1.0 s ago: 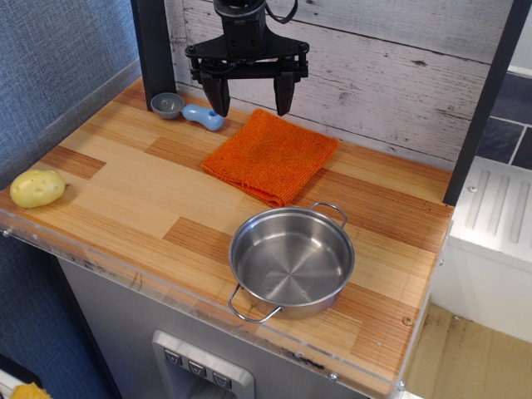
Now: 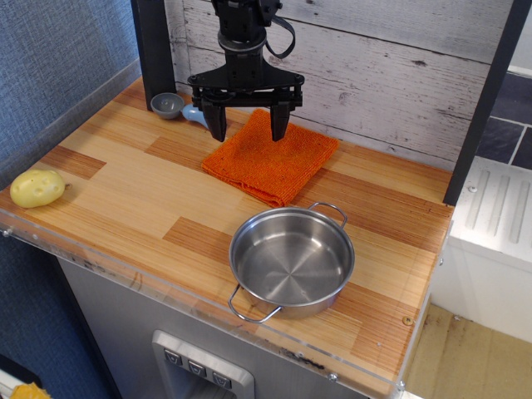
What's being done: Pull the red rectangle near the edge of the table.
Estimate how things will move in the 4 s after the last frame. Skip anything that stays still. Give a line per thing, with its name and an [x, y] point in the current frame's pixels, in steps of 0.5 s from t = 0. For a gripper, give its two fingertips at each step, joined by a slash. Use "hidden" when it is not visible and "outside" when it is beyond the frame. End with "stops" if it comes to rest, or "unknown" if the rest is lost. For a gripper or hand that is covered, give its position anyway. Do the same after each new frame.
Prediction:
orange-red folded cloth: [271, 156] [271, 156] [272, 157] [284, 161] [335, 174] [386, 195] stops
black robot gripper: [219, 141]/[277, 140] [231, 153]/[287, 155] [236, 164]/[289, 165] [248, 167]/[301, 170] [298, 176]/[353, 182] [351, 194]/[409, 203] [356, 198]/[413, 207] [362, 164]/[426, 171] [377, 121]/[447, 126]

